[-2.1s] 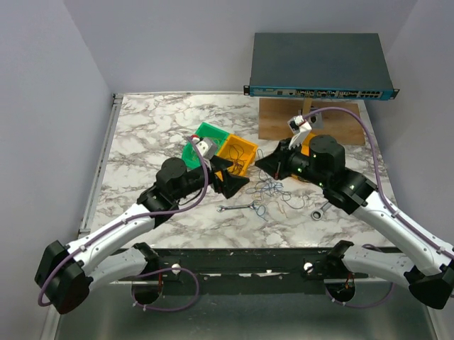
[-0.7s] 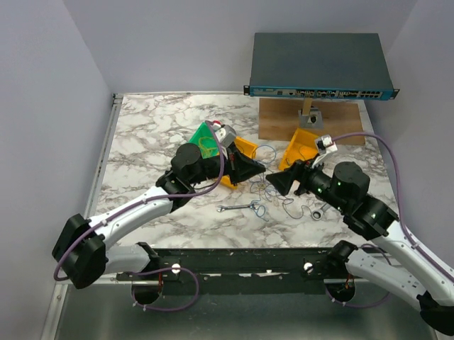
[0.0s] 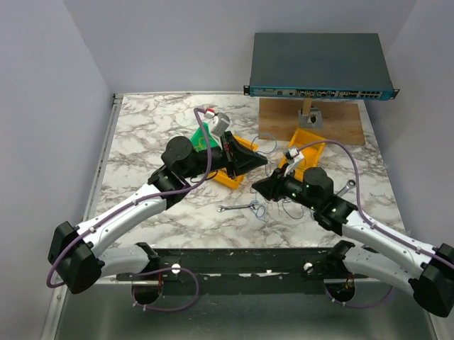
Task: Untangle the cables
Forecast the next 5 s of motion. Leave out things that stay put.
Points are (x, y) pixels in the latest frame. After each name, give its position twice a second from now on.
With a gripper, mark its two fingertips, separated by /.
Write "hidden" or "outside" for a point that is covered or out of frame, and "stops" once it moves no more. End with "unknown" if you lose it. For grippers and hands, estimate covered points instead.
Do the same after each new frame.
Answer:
thin blue cable: (265, 152) (226, 118) (243, 126) (262, 138) (270, 142) (278, 148) (290, 157) (296, 161) stops
thin yellow cable: (272, 206) (272, 211) (272, 216) stops
robot's left gripper: (267, 159)/(267, 159) (234, 130)/(234, 130) (245, 141)/(245, 141) (263, 153)/(263, 153) (267, 159)/(267, 159) (252, 153)/(263, 160) (234, 158)/(247, 165) (220, 179)/(233, 187) (216, 188)/(229, 196) (214, 194)/(229, 202) (233, 200)/(248, 207)
robot's right gripper: (253, 184)/(257, 182) (262, 201)/(272, 199) (263, 176)/(277, 165) (254, 173)/(267, 160) (258, 169)/(261, 165) (272, 163)/(272, 163) (288, 166)/(289, 166) (298, 143)/(298, 143) (298, 163)/(299, 163) (289, 153)/(301, 157) (285, 162)/(306, 167)

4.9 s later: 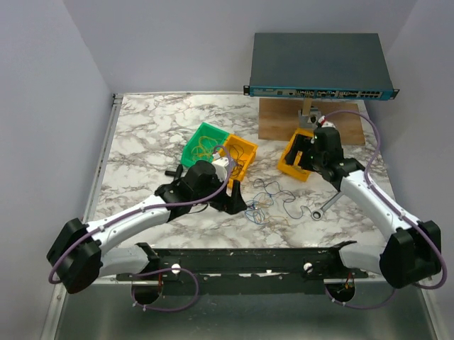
thin black cable: (282, 199) (282, 199) (283, 199) (286, 198) (280, 179) (255, 135) (238, 131) (228, 146) (228, 162) (230, 165) (234, 164)
robot's left gripper: (231, 200)/(247, 207) (232, 197)/(246, 205) (228, 194)/(241, 205) (228, 193)/(241, 205) (236, 199)/(247, 209) (216, 191)/(230, 203) (210, 185)/(227, 197) (208, 184)/(225, 195) (204, 183)/(222, 193) (204, 183)/(222, 194) (214, 187)/(231, 199)
robot's right gripper: (286, 158)/(307, 163) (278, 184)/(298, 189) (277, 190)/(286, 191) (281, 194)/(282, 194) (281, 177)/(281, 177) (258, 121)/(258, 121) (236, 124)/(236, 124) (234, 157)/(235, 157) (231, 163)/(231, 163) (231, 163)/(238, 164) (234, 153)/(251, 155)

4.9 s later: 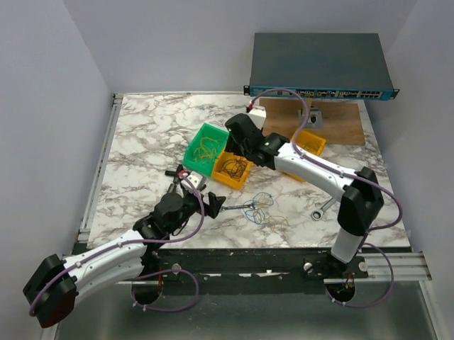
thin blue cable: (258, 208) (258, 208) (258, 208) (257, 209) (243, 202) (199, 182) (153, 163) (137, 145) (180, 168) (234, 186) (253, 183)
thin yellow cable: (272, 216) (272, 216) (272, 216) (272, 216) (250, 203) (216, 192) (191, 189) (195, 198) (206, 211) stops
robot's left gripper: (208, 186)/(225, 197) (239, 196)/(250, 206) (247, 204)/(252, 209) (246, 207)/(246, 207) (223, 187)/(223, 187) (172, 171)/(172, 171) (123, 169)/(123, 169) (120, 143)/(120, 143) (184, 140)/(184, 140) (233, 161)/(233, 161) (247, 167)/(247, 167)
robot's right gripper: (229, 145)/(242, 148) (263, 187)/(279, 186) (256, 196)/(271, 195) (266, 194)/(266, 194) (306, 169)/(306, 169) (338, 167)/(338, 167) (366, 172)/(367, 172) (278, 151)/(279, 151) (244, 173)/(260, 162) (244, 180)/(256, 160) (246, 178)/(246, 177)

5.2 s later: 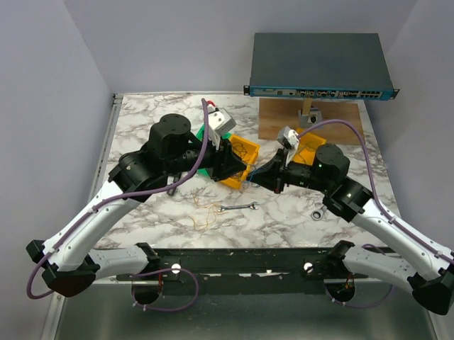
thin blue cable: (251, 177) (268, 160) (291, 130) (297, 141) (298, 154) (299, 159) stops
robot's left gripper: (243, 161)/(247, 166) (205, 169)/(229, 179) (187, 195)/(212, 195) (183, 196)/(207, 194) (182, 196)/(206, 193) (182, 199)/(207, 197) (184, 209)/(209, 203) (189, 222)/(209, 206) (208, 236)/(221, 213) (204, 228)/(214, 204) (200, 218)/(205, 200)
robot's right gripper: (247, 176)/(247, 176) (269, 152)/(269, 152) (290, 117)/(290, 117) (304, 113)/(304, 113) (302, 154)/(302, 154) (298, 141)/(309, 148) (292, 141)/(311, 151) (286, 141)/(305, 149) (280, 141)/(299, 148) (276, 142)/(293, 149) (276, 142)/(292, 148)

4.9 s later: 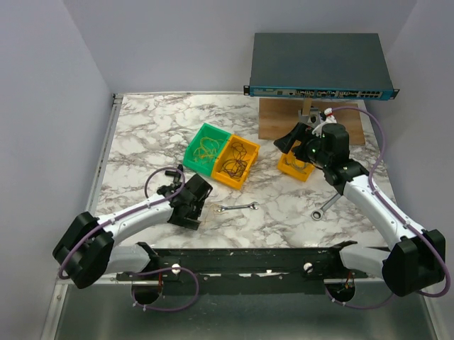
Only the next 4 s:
thin yellow cable: (204, 212) (210, 208) (199, 188) (199, 152) (206, 147) (205, 152) stops
robot's left gripper: (200, 220)/(206, 197) (206, 208)/(206, 208) (189, 181)/(189, 181) (185, 134)/(185, 134) (203, 131)/(203, 131) (208, 147)/(208, 147) (203, 153)/(213, 154) (186, 140)/(210, 143) (162, 167)/(187, 169)
robot's right gripper: (276, 142)/(292, 149) (276, 142)/(292, 149) (276, 143)/(292, 150) (276, 143)/(293, 150) (277, 142)/(293, 149) (277, 143)/(293, 150) (277, 148)/(293, 154) (281, 150)/(300, 154) (293, 170)/(314, 170)

